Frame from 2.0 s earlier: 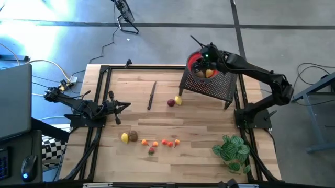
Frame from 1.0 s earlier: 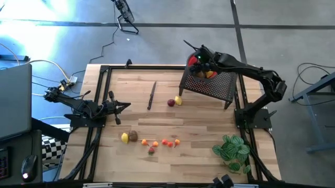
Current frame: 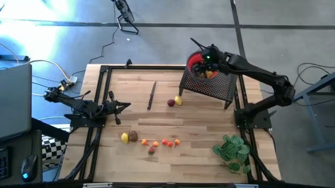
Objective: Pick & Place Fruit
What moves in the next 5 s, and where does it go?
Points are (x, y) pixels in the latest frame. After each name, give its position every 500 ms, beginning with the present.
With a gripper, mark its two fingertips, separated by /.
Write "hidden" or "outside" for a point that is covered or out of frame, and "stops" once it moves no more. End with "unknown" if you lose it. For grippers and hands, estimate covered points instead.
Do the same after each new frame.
robot's right gripper: (196, 65)/(203, 62) (192, 76)/(194, 74) (189, 88)/(189, 87) (185, 103)/(185, 103) (176, 122)/(176, 122) (173, 142)/(173, 142) (169, 146)/(169, 146) (170, 149)/(171, 141) (169, 147)/(170, 138) (169, 147)/(170, 140) (169, 146)/(170, 141)

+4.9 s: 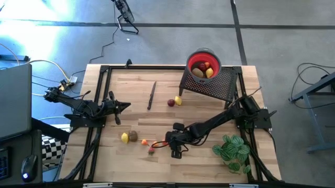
red-orange cherry: hidden hidden hidden hidden hidden hidden hidden (170, 109) (171, 94) (176, 78) (188, 64)
robot's right gripper: (169, 146)/(170, 141) (169, 145)/(170, 142) (170, 143)/(170, 143) (170, 144)/(170, 144) (170, 144)/(170, 144) (170, 143)/(170, 143) (172, 130)/(172, 130) (172, 110)/(172, 110) (174, 94)/(174, 94) (178, 77)/(178, 77) (192, 61)/(192, 61)

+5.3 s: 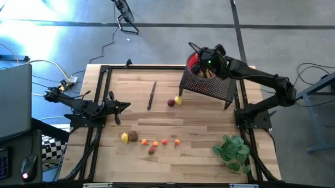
red-orange cherry: (194, 56) (202, 52) hidden hidden hidden hidden hidden hidden hidden hidden hidden
robot's right gripper: (199, 55)/(199, 55) (203, 51)/(203, 51) (203, 53)/(203, 53) (198, 58)/(198, 58) (196, 61)/(196, 61) (194, 63)/(194, 63) (195, 66)/(195, 66) (195, 66)/(195, 66) (197, 62)/(200, 60) (195, 60)/(196, 59) (187, 72)/(187, 72)

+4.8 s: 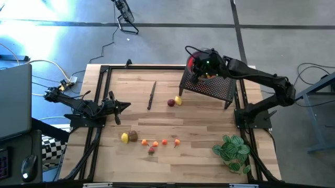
robot's right gripper: (189, 68)/(190, 68) (185, 81)/(185, 81) (178, 99)/(178, 99) (180, 116)/(180, 116) (179, 119)/(179, 119) (179, 123)/(179, 123) (170, 134)/(170, 134) (166, 142)/(166, 142) (165, 139)/(165, 138) (166, 144)/(166, 135) (166, 144)/(166, 135)

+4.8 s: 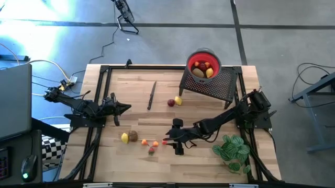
pinkish red cherry: (164, 142) (164, 142) (164, 142) (164, 142) (164, 142) (164, 142) (164, 142) (164, 142) (164, 143) (165, 139) (169, 130)
robot's right gripper: (166, 144)/(166, 135) (166, 144)/(166, 135) (164, 145)/(164, 136) (164, 146)/(164, 138) (164, 145)/(164, 139) (164, 145)/(164, 140) (164, 143)/(164, 141) (164, 142)/(164, 142) (164, 142)/(164, 142) (164, 140)/(164, 140) (171, 130)/(171, 130)

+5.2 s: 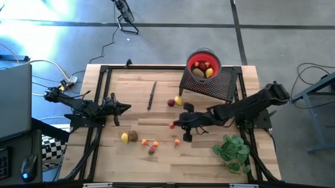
pinkish red cherry: (172, 126) (183, 106) (194, 85) (204, 68) (207, 65) (210, 69) (211, 70) (211, 70) hidden hidden (212, 69)
robot's right gripper: (174, 124)/(174, 124) (187, 105)/(187, 105) (200, 84)/(200, 84) (206, 67)/(206, 67) (207, 61)/(207, 61) (209, 62)/(209, 62) (209, 64)/(209, 64) (208, 65)/(208, 65) (208, 65)/(208, 65) (205, 66)/(208, 64) (206, 65)/(209, 62)

